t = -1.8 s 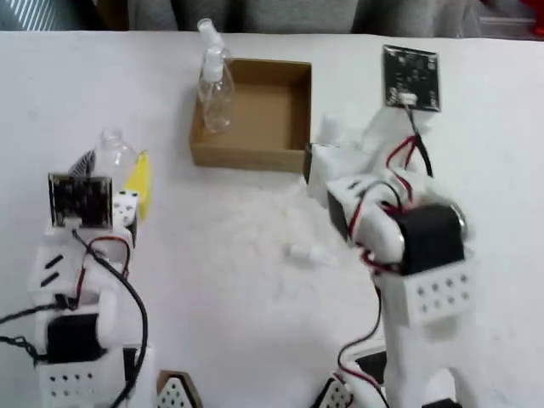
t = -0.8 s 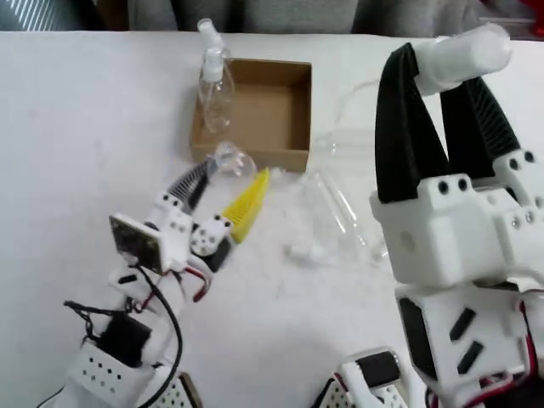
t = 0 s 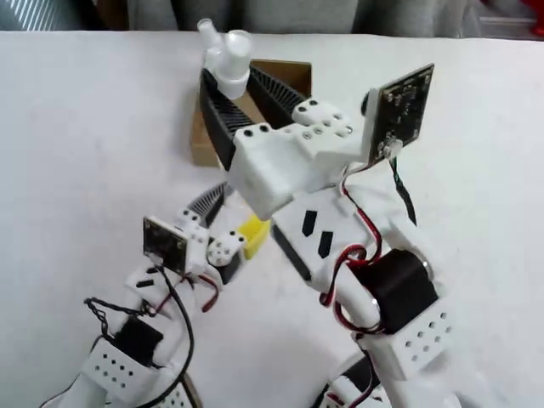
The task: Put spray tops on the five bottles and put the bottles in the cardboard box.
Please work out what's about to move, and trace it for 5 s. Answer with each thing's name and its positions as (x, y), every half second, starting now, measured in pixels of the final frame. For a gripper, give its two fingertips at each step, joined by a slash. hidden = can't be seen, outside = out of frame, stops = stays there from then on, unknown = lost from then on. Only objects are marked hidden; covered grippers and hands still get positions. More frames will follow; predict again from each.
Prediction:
clear plastic bottle: (243, 198) (243, 198) (243, 198) (242, 198) (241, 198) (241, 199) (243, 200) (243, 201) (242, 200) (241, 199) (224, 182)
white spray top: (235, 69) (251, 64) (245, 82) (243, 105) (242, 134) (242, 156) (245, 166) (243, 166) (242, 165) (241, 163) (214, 150)
left gripper: (229, 182)/(276, 203) (233, 179)/(279, 204) (233, 179)/(279, 204) (230, 180)/(277, 201) (227, 181)/(276, 196) (226, 181)/(275, 194) (228, 181)/(276, 196) (229, 181)/(276, 196) (228, 181)/(276, 195) (227, 179)/(275, 193) (203, 165)/(253, 177)
right gripper: (205, 69)/(249, 67) (224, 60)/(266, 61) (220, 82)/(259, 82) (220, 105)/(257, 104) (222, 136)/(255, 134) (224, 159)/(255, 155) (227, 169)/(258, 162) (230, 180)/(264, 167) (237, 188)/(288, 176) (252, 203)/(313, 192) (298, 275)/(360, 259)

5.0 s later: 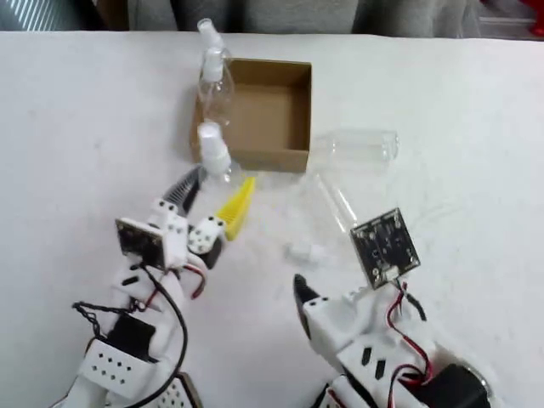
clear plastic bottle: (224, 182) (186, 135) (216, 86) (237, 92) (243, 99) (243, 104) (242, 110) (241, 120) (241, 128) stops
white spray top: (214, 150) (169, 103) (204, 43) (228, 54) (236, 63) (236, 69) (236, 75) (235, 87) (236, 98) stops
left gripper: (203, 165)/(253, 177) (159, 116)/(223, 117) (192, 69)/(250, 71) (215, 79)/(265, 79) (225, 83)/(269, 83) (226, 88)/(267, 90) (226, 95)/(264, 97) (225, 103)/(266, 106) (227, 107)/(271, 113) (227, 105)/(269, 114) (222, 103)/(266, 112)
right gripper: (298, 275)/(360, 259) (360, 252)/(406, 259) (377, 267)/(394, 270) stops

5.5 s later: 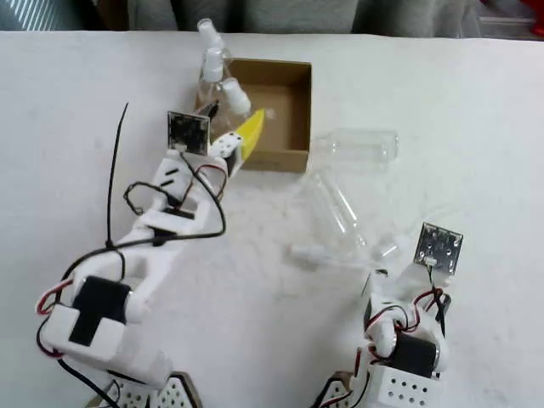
clear plastic bottle: (332, 211) (332, 211) (332, 211) (332, 211) (332, 211) (332, 211) (332, 211) (332, 211) (332, 211) (287, 221) hidden
left gripper: (218, 100)/(264, 109) (215, 107)/(263, 117) (202, 134)/(247, 143) (165, 176)/(178, 179) (159, 202)/(165, 204) (162, 224)/(168, 225) (165, 246)/(172, 247) (166, 250)/(173, 252) (166, 250)/(173, 252) (166, 250)/(173, 252) (159, 250)/(166, 252)
right gripper: (379, 269)/(390, 272) (379, 269)/(390, 272) (379, 269)/(390, 272) (379, 268)/(390, 271) (367, 255)/(384, 255) (352, 239)/(375, 236) (336, 223)/(367, 216) (322, 221)/(357, 208) (317, 215)/(354, 199) (283, 229)/(312, 209) (261, 268)/(273, 233)

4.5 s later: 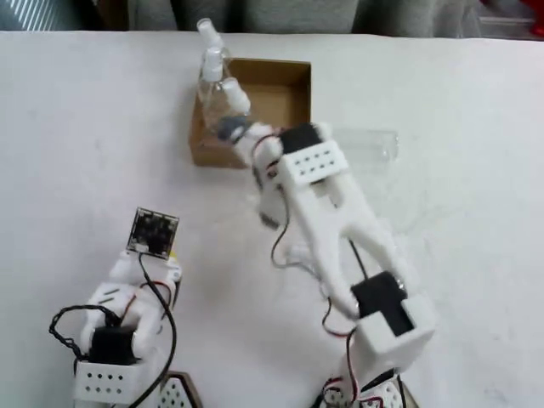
clear plastic bottle: (287, 221) hidden hidden (260, 243) (260, 243) (260, 243) (260, 247) (260, 256) stops
white spray top: (314, 254) hidden hidden hidden (314, 254) (314, 254) (314, 254) hidden hidden hidden (205, 237)
left gripper: (166, 250)/(173, 252) (159, 250)/(166, 252) (159, 250)/(166, 252) (159, 250)/(166, 252) (159, 250)/(166, 252) (159, 250)/(166, 252) (159, 250)/(166, 252) (159, 250)/(166, 252) (151, 249)/(158, 251) (144, 248)/(150, 250) (128, 247)/(135, 248)
right gripper: (283, 229)/(312, 209) (261, 268)/(273, 233) (261, 266)/(274, 231) (270, 255)/(285, 224) (302, 252)/(314, 223) (326, 263)/(336, 235) (318, 267)/(326, 238) (312, 263)/(316, 245) (286, 243)/(296, 229) (259, 222)/(275, 214) (216, 238)/(233, 228)

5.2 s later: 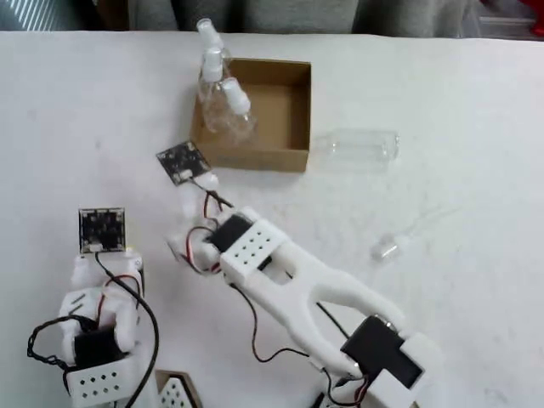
white spray top: (205, 237) (205, 237) (205, 237) (205, 237) (205, 237) (205, 237) (205, 237) (205, 237) (206, 237) (194, 236) (171, 233)
left gripper: (122, 247)/(128, 247) (122, 247)/(128, 247) (130, 236)/(138, 236) (143, 225)/(155, 226) (158, 216)/(178, 218) (182, 215)/(211, 218) (187, 223)/(217, 224) (190, 223)/(220, 223) (194, 225)/(220, 225) (186, 224)/(205, 224) (164, 217)/(184, 216)
right gripper: (199, 244)/(216, 234) (209, 240)/(233, 227) (288, 224)/(317, 218) (314, 220)/(343, 216) (320, 220)/(348, 217) (320, 220)/(348, 217) (320, 220)/(348, 217) (320, 220)/(348, 217) (320, 220)/(348, 217) (324, 233)/(350, 227) (324, 268)/(344, 256)

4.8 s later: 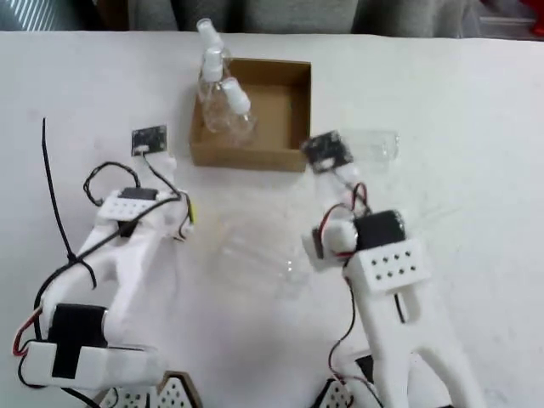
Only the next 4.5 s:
clear plastic bottle: (261, 258) (261, 258) (261, 258) (261, 258) (261, 258) (259, 254) (254, 245) (251, 235) (247, 229) (224, 241)
left gripper: (167, 219)/(187, 218) (160, 213)/(179, 212) stops
right gripper: (328, 253)/(352, 243) (317, 290)/(332, 276) (315, 308)/(327, 294) (316, 309)/(328, 295) (317, 307)/(328, 293) (315, 292)/(326, 281) (312, 266)/(324, 258) (314, 241)/(326, 235) (298, 219)/(311, 213) (265, 229)/(278, 222)

